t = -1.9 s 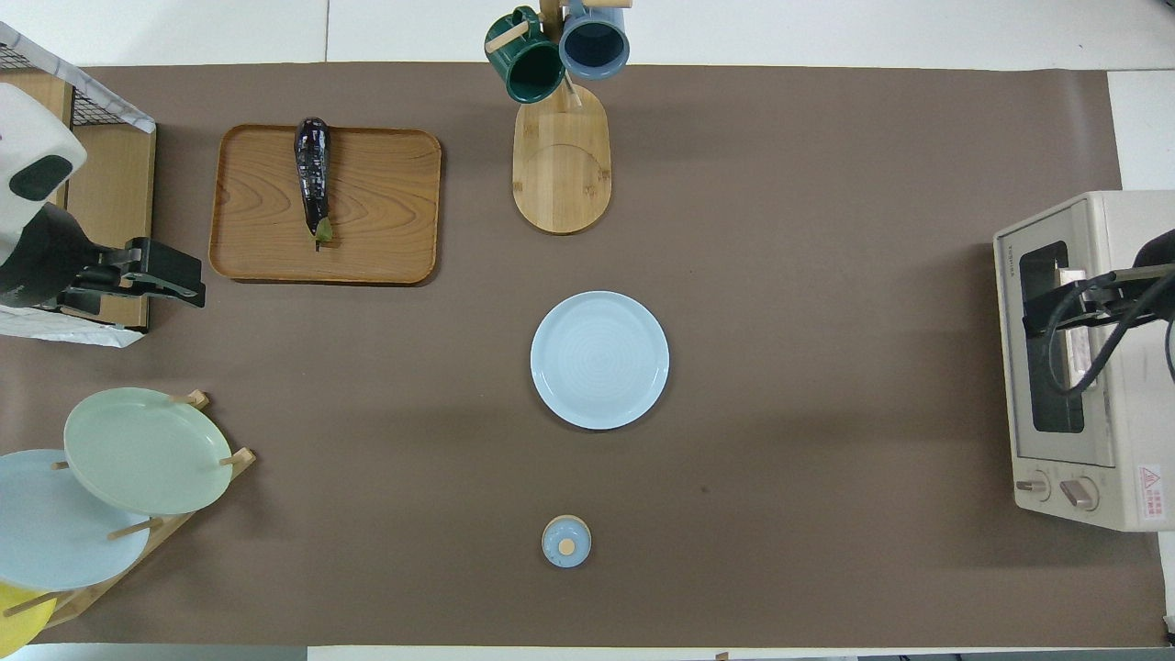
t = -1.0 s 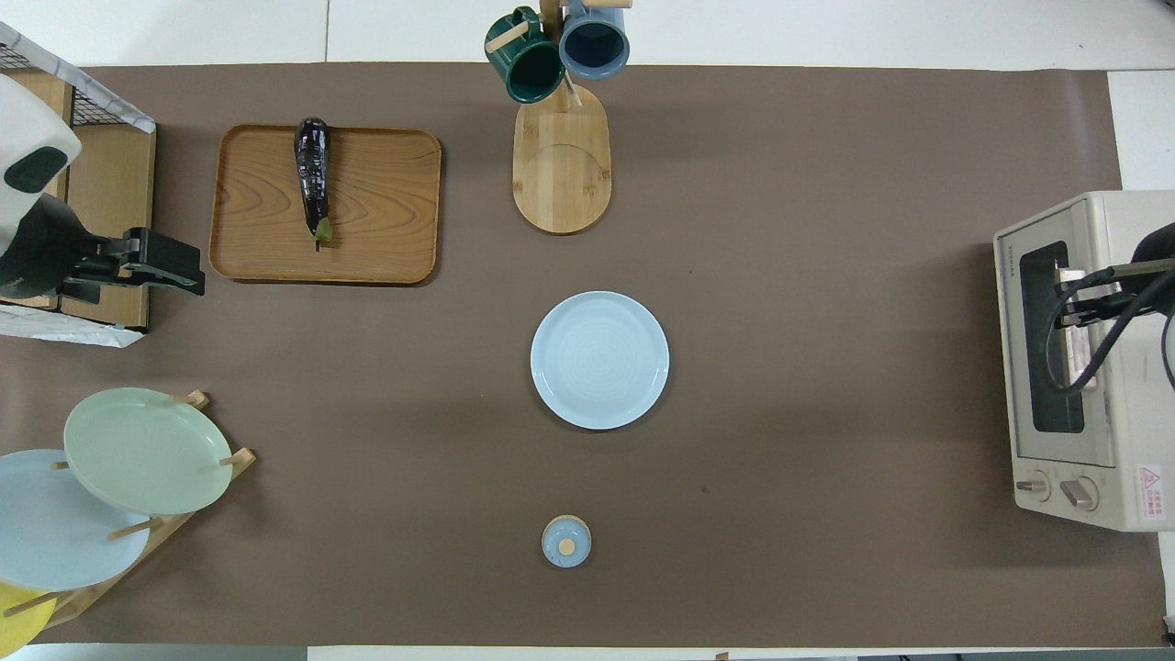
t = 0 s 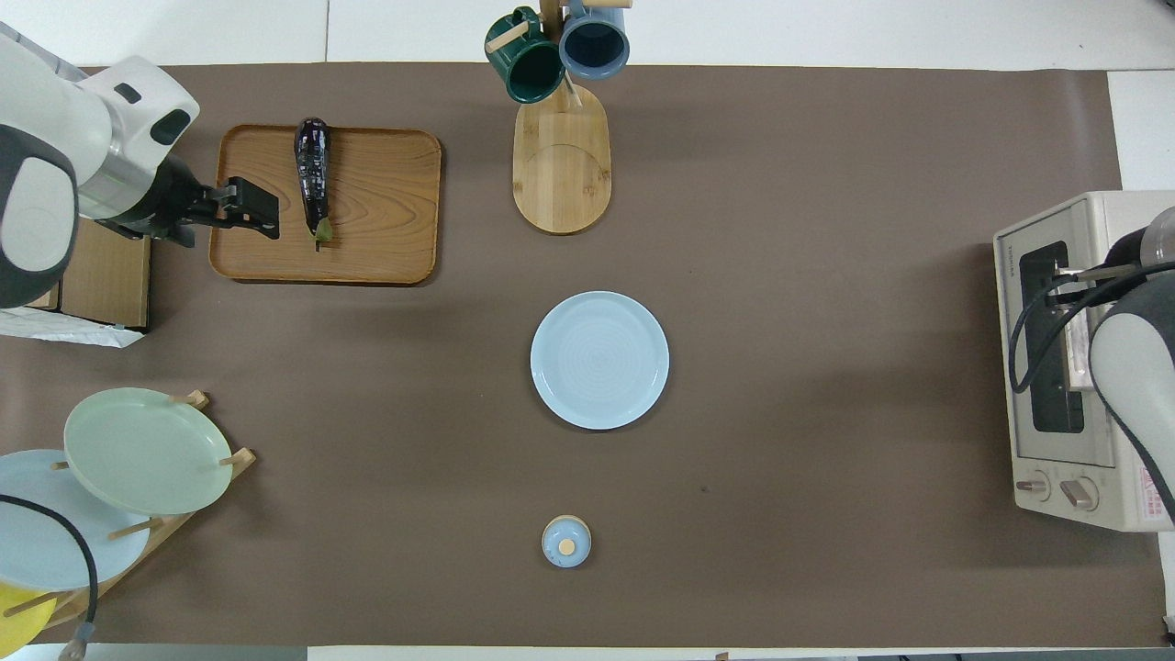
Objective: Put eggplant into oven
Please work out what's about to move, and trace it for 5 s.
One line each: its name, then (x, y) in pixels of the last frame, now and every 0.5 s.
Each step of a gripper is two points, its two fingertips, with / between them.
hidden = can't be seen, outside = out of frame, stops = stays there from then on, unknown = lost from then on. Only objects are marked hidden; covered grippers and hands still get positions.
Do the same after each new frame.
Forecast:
purple eggplant: (314, 182) (314, 182) (314, 182) (314, 182) (314, 181) (315, 180) (312, 178) (300, 189) (408, 260) (597, 365) (598, 365)
oven door with glass window: (1056, 336) (1056, 336) (1056, 336) (1033, 337) (1000, 339) (959, 344) stops
robot's left gripper: (267, 227)/(187, 235) (318, 190)/(252, 198) (331, 176)/(268, 180) (335, 185)/(274, 185) (336, 193)/(289, 193) (323, 195)/(300, 195) (317, 184)/(294, 185) (338, 221)/(310, 226) (511, 319)/(484, 322) (606, 370)/(581, 374) (607, 372)/(583, 375)
robot's right gripper: (1065, 297)/(1064, 297) (1077, 315)/(1077, 315) (1077, 322)/(1077, 323) (1045, 323)/(1044, 323) (948, 327)/(947, 327) (894, 330)/(893, 331) (882, 333)/(882, 333) (876, 335)/(875, 336) (876, 310)/(876, 310) (926, 311)/(913, 312) (960, 307)/(888, 318)

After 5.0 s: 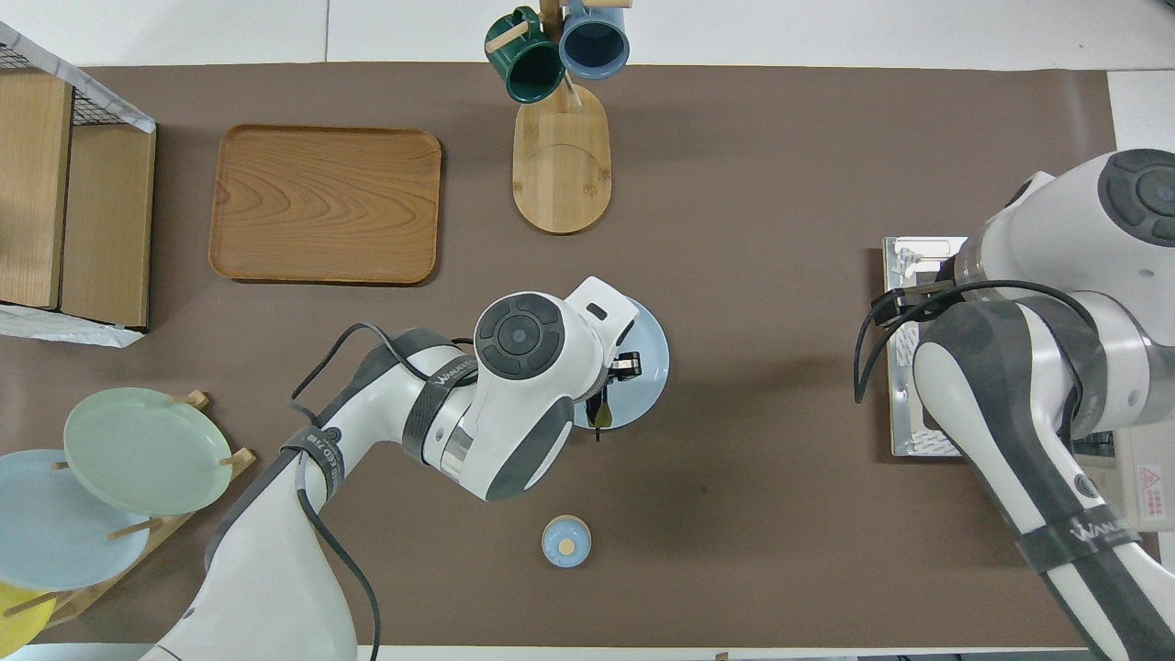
purple eggplant: (599, 365) (599, 359) (599, 358) (599, 358) (599, 358) (604, 355) (637, 341) (798, 278) hidden hidden hidden
light blue plate: (599, 360) (599, 360) (599, 360) (599, 360) (599, 360) (605, 358) (634, 342) (797, 293) hidden hidden (1061, 321)
robot's left gripper: (607, 372)/(583, 375) (611, 354)/(553, 362) (427, 276)/(351, 288) (246, 287)/(158, 295) (218, 322)/(121, 325) (232, 319)/(137, 322) (229, 313)/(132, 315) (236, 314)/(141, 315) (222, 315)/(125, 311) stops
robot's right gripper: (961, 307)/(887, 318) (954, 307)/(878, 319) (828, 309)/(754, 322) (610, 323)/(539, 335) (557, 340)/(523, 346) (558, 354)/(535, 359) (573, 352)/(571, 352) (710, 299)/(708, 299) (887, 316)/(885, 316) (991, 334)/(989, 334) (995, 339)/(986, 341)

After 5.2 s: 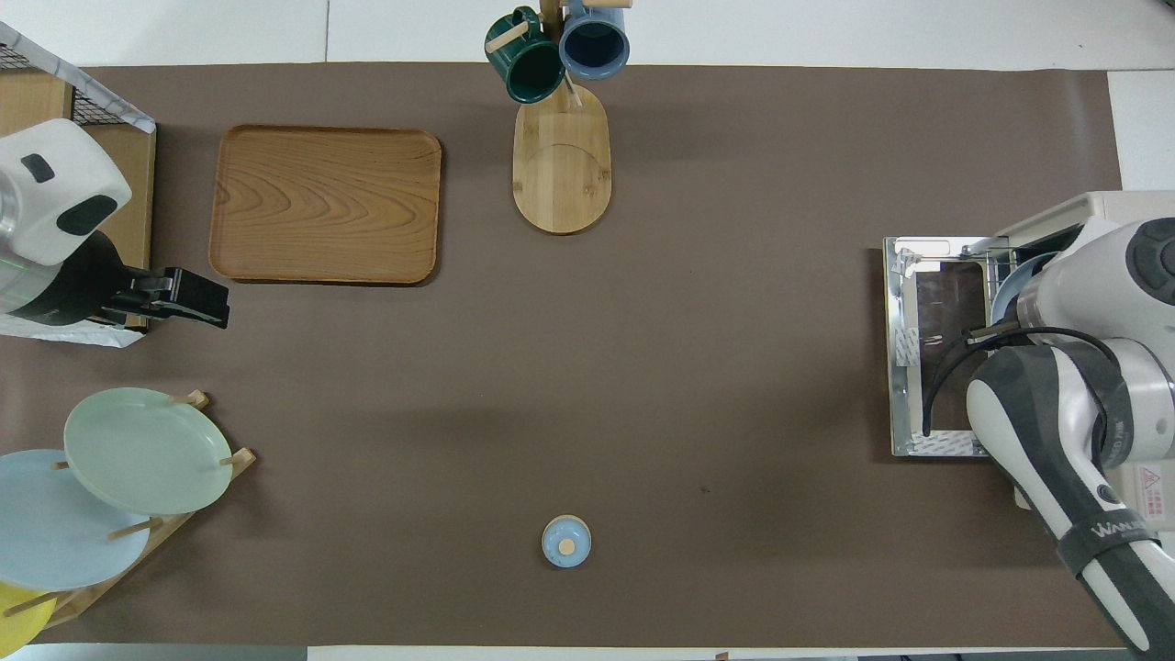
oven door with glass window: (951, 345) (951, 345) (951, 345) (951, 345) (956, 344) (976, 341) (1026, 337) (1056, 336) stops
robot's right gripper: (1005, 337)/(993, 340) (964, 313)/(947, 317) (869, 327)/(868, 327) (866, 336)/(865, 337) (879, 341)/(878, 341) (936, 312)/(936, 312) (1070, 302)/(1070, 302) (1107, 296)/(1100, 298) (1119, 275)/(1040, 292) (1129, 282)/(1031, 302) (1135, 293)/(1037, 310)

